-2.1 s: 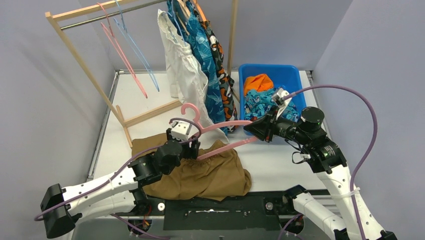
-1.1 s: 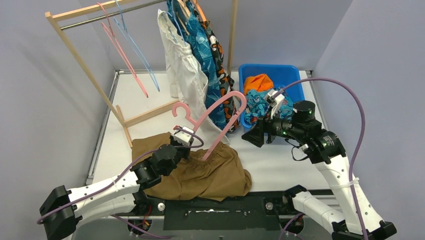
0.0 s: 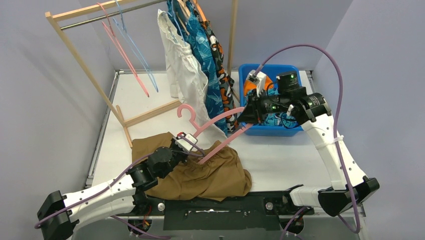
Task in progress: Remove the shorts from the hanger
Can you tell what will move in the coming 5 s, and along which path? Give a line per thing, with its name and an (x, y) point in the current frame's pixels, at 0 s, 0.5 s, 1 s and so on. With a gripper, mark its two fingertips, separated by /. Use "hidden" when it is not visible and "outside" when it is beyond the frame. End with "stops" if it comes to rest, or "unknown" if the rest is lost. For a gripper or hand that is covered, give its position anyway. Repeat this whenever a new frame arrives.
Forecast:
pink plastic hanger: (214, 132) (222, 125) (216, 93) (191, 88) (185, 67) (169, 46) (155, 42) (148, 40) stops
robot's left gripper: (190, 138)/(193, 141) (181, 135)/(196, 145) (170, 143)/(187, 148) (149, 143)/(167, 140) (142, 135)/(158, 131) (136, 132)/(154, 128) stops
robot's right gripper: (238, 119)/(239, 118) (249, 117)/(250, 115) (251, 101)/(253, 99) (213, 103)/(216, 101) (209, 87)/(212, 85) (188, 68)/(191, 67) (172, 59)/(175, 58) (167, 84)/(180, 74) (195, 135)/(207, 118) (199, 167)/(207, 149) (194, 167)/(202, 148)

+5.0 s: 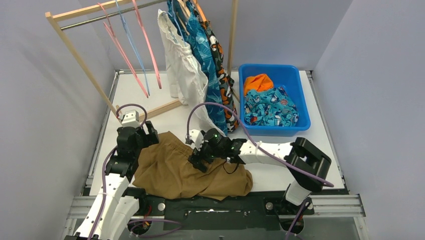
brown shorts: (191, 170) (195, 170) (203, 170) (209, 171) (210, 170) (209, 171) (208, 172) (210, 166) (223, 151) (253, 132) (282, 113)
robot's left gripper: (138, 134)/(155, 130) (138, 134)/(155, 131) (138, 134)/(155, 131) (139, 134)/(156, 131) (139, 134)/(155, 131) (139, 135)/(156, 132) (149, 137)/(166, 135) (146, 138)/(163, 135) (141, 137)/(158, 132) (134, 135)/(151, 130) (133, 135)/(150, 130)
robot's right gripper: (194, 166)/(202, 148) (205, 163)/(207, 160) (221, 137)/(223, 135) (209, 161)/(211, 158) (203, 175)/(211, 157) (208, 171)/(212, 165) (209, 169)/(212, 165) (208, 161)/(211, 157) (230, 142)/(233, 139) (266, 117)/(271, 116) (297, 97)/(302, 98)

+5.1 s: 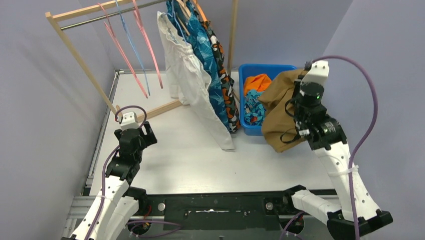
brown shorts: (286, 110) (280, 98) (277, 94) stops
robot's left gripper: (133, 135)/(150, 130) (133, 135)/(150, 130) (133, 134)/(150, 130) (133, 134)/(150, 129) (132, 134)/(150, 129) (133, 133)/(151, 129) (125, 135)/(145, 129) (118, 134)/(138, 124) (121, 127)/(143, 122) (123, 128)/(145, 124) (125, 132)/(146, 127)
robot's right gripper: (300, 87)/(305, 88) (296, 57)/(301, 58) (275, 102)/(278, 102) (276, 77)/(290, 79) (257, 115)/(266, 117) (263, 92)/(279, 96) (265, 100)/(280, 107) (235, 109)/(247, 109) (216, 113)/(232, 108) (200, 99)/(216, 92) (186, 74)/(204, 65)

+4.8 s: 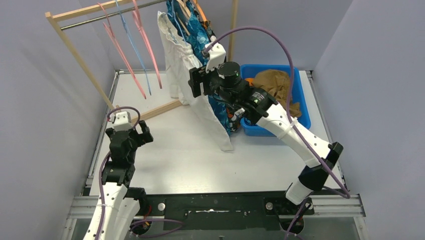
white shorts: (191, 81) (190, 81) (188, 81) (186, 79) (184, 75) (183, 73) (184, 77) (190, 102) (196, 125) stops
light blue wire hanger: (179, 29) (179, 29) (179, 29) (177, 28) (177, 25) (178, 25) (180, 33) (190, 71) (200, 107) (199, 111) (195, 117)
robot's left gripper: (126, 132)/(147, 127) (123, 132)/(145, 127) (123, 132)/(145, 127) (124, 132)/(145, 127) (124, 132)/(145, 127) (124, 133)/(145, 127) (124, 133)/(145, 127) (124, 133)/(146, 127) (132, 136)/(152, 130) (145, 130)/(162, 126) (149, 125)/(165, 121)
robot's right gripper: (189, 82)/(207, 73) (184, 71)/(194, 65) (187, 69)/(197, 64) (186, 66)/(190, 64) (187, 60)/(189, 60) (184, 56)/(186, 55) (193, 68)/(195, 67) (206, 104)/(208, 103) (223, 139)/(225, 137) (223, 145)/(224, 143) (222, 146)/(223, 145)

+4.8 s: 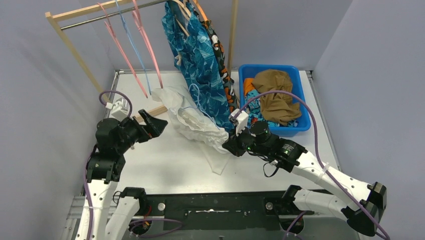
white shorts: (196, 125) (190, 126) (182, 128) (177, 132) (176, 133) (176, 135) (177, 136) (177, 137) (176, 138) (173, 142) (179, 147)
light blue wire hanger: (198, 113) (190, 124) (181, 135) (174, 140) (172, 142) (172, 145) (172, 146) (170, 145) (168, 143) (167, 133) (169, 127)
robot's left gripper: (150, 126)/(166, 121) (155, 127)/(170, 127) (164, 128)/(175, 130) (168, 128)/(174, 128) (167, 129)/(170, 129) (168, 127)/(171, 127) (169, 130)/(170, 130) (166, 130)/(167, 130) (165, 130)/(166, 130) (168, 115)/(169, 115) (168, 104)/(169, 105)
robot's right gripper: (223, 145)/(224, 144) (219, 150)/(220, 149) (210, 160)/(211, 159) (206, 165)/(206, 163) (204, 165)/(205, 164) (203, 166)/(204, 165) (203, 164)/(204, 162) (196, 158)/(204, 149) (195, 156)/(196, 154) (198, 144)/(202, 140) (214, 130)/(216, 128)

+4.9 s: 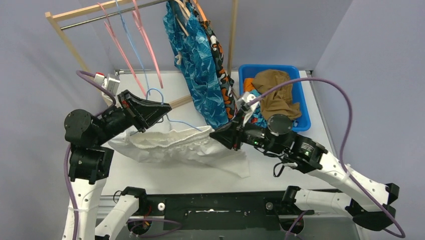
white shorts: (178, 145) (186, 163) (189, 174) (190, 175) (191, 174) (191, 174) (191, 175) (191, 175) (191, 174) (191, 171) (191, 168)
light blue wire hanger: (169, 125) (170, 139) (170, 147) (169, 148) (167, 146) (167, 147) (169, 149) (169, 148) (170, 147) (172, 143) (174, 141)
robot's left gripper: (169, 105)/(170, 105) (170, 121)/(171, 122) (172, 131)/(173, 132) (172, 134)/(173, 135) (163, 132)/(164, 132) (167, 133)/(168, 133) (169, 133)/(169, 134) (169, 133)/(169, 134) (167, 133)/(168, 133) (156, 131)/(157, 131) (155, 131)/(156, 131)
robot's right gripper: (210, 133)/(212, 130) (207, 141)/(214, 136) (203, 153)/(213, 143) (200, 153)/(202, 151) (213, 140)/(214, 139) (202, 147)/(213, 139) (197, 152)/(202, 147) (196, 153)/(203, 146) (202, 146)/(204, 145) (223, 134)/(226, 133) (215, 149)/(217, 148)

